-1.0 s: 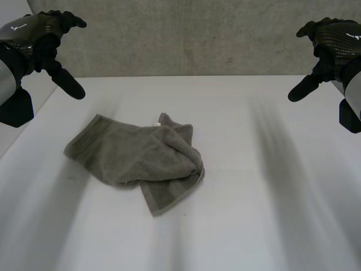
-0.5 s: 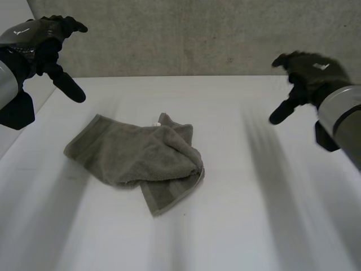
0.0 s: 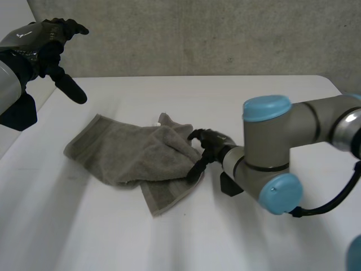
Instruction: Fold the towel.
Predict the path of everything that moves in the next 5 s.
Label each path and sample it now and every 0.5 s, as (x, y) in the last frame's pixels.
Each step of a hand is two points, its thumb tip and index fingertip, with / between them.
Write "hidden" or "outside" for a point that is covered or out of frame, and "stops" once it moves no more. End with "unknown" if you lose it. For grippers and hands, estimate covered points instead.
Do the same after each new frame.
gray towel: (142, 158) (189, 141) (225, 156) (227, 128) (218, 108) (202, 92) (186, 77) (182, 118) (185, 155) (187, 159) (187, 158)
left robot hand: (83, 100)/(87, 32) (95, 112)/(102, 51) (169, 155)/(186, 105) (150, 94)/(158, 70) (138, 73)/(143, 61) (130, 80)/(136, 68) (123, 87)/(129, 76) (126, 145)/(133, 136) (121, 171)/(133, 149) (106, 172)/(122, 145) (97, 181)/(108, 164)
right robot hand: (190, 178)/(189, 138) (217, 97)/(210, 84) (241, 106)/(231, 93) (262, 86)/(252, 72) (263, 78)/(252, 65) (249, 80)/(238, 67) (236, 82)/(224, 69) (233, 133)/(222, 121) (245, 185)/(229, 158) (266, 193)/(247, 157) (284, 187)/(268, 150)

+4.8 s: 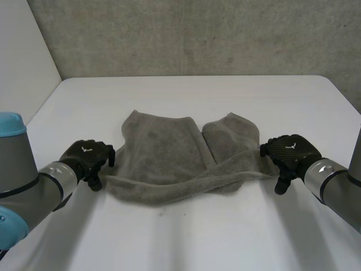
gray towel: (187, 159) (188, 158) (184, 145) (181, 132) (181, 97) (183, 49) (189, 115) (193, 142) (191, 144) (189, 143) (188, 142)
left robot hand: (97, 187)/(112, 164) (96, 172)/(103, 163) (92, 140)/(100, 130) (88, 109)/(97, 98) outside outside (107, 142)/(112, 132) (93, 149)/(99, 139) (78, 145)/(84, 135) (76, 146)/(82, 136) (77, 149)/(84, 138)
right robot hand: (280, 191)/(263, 155) (289, 181)/(275, 142) (288, 155)/(277, 128) (286, 129)/(279, 113) outside outside (250, 165)/(239, 152) (266, 177)/(254, 152) (289, 194)/(271, 167) (293, 184)/(278, 164) (292, 168)/(283, 155)

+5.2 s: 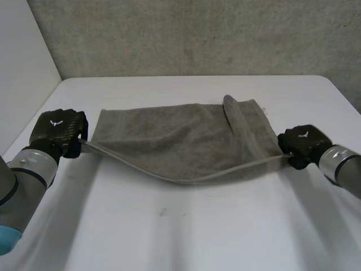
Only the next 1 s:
gray towel: (187, 142) (202, 178) (199, 160)
left robot hand: (78, 150)/(84, 139) (68, 212)/(76, 203) (100, 129)/(105, 120)
right robot hand: (292, 161)/(284, 151) (350, 211)/(337, 200) (302, 136)/(293, 124)

